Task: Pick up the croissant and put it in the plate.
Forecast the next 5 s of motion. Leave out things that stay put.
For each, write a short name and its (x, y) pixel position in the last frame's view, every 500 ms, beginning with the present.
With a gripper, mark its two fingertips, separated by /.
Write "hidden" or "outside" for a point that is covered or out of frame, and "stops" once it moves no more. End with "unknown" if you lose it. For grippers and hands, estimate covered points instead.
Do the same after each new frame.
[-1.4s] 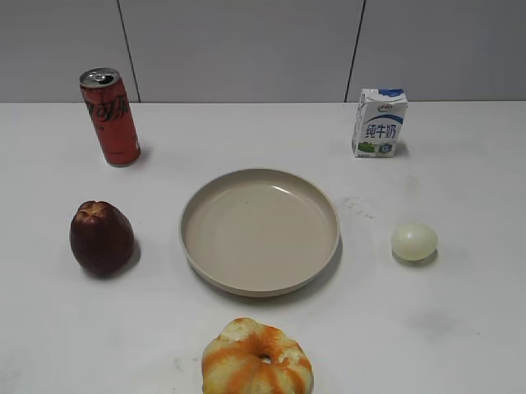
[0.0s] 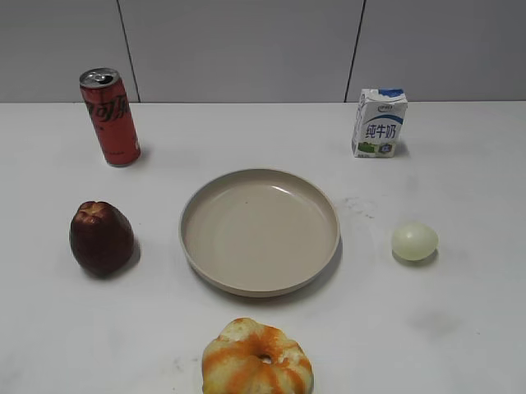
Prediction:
orange-striped croissant: (257, 360) (257, 360) (257, 360) (257, 360) (257, 360) (257, 360) (252, 286) (246, 210) (249, 199) (257, 214) (263, 227)
robot's right gripper: outside (444, 239)/(486, 217) (251, 352)/(286, 300) outside/(232, 373) outside/(241, 384) outside/(249, 389) (237, 382)/(244, 371) (179, 225)/(186, 216) (263, 195)/(268, 188) (233, 229)/(258, 201) (229, 189)/(260, 155)

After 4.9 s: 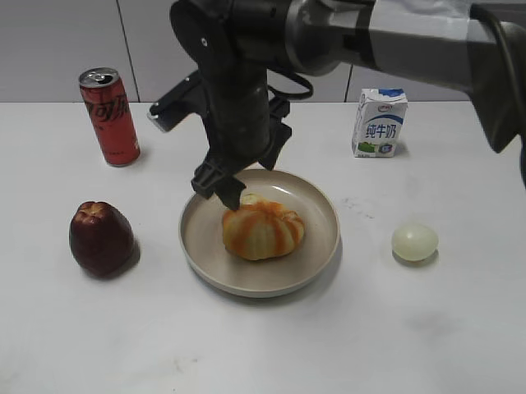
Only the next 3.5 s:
robot's right gripper: (231, 205)/(262, 171) (322, 116)/(358, 94) (481, 102)/outside outside outside outside stops

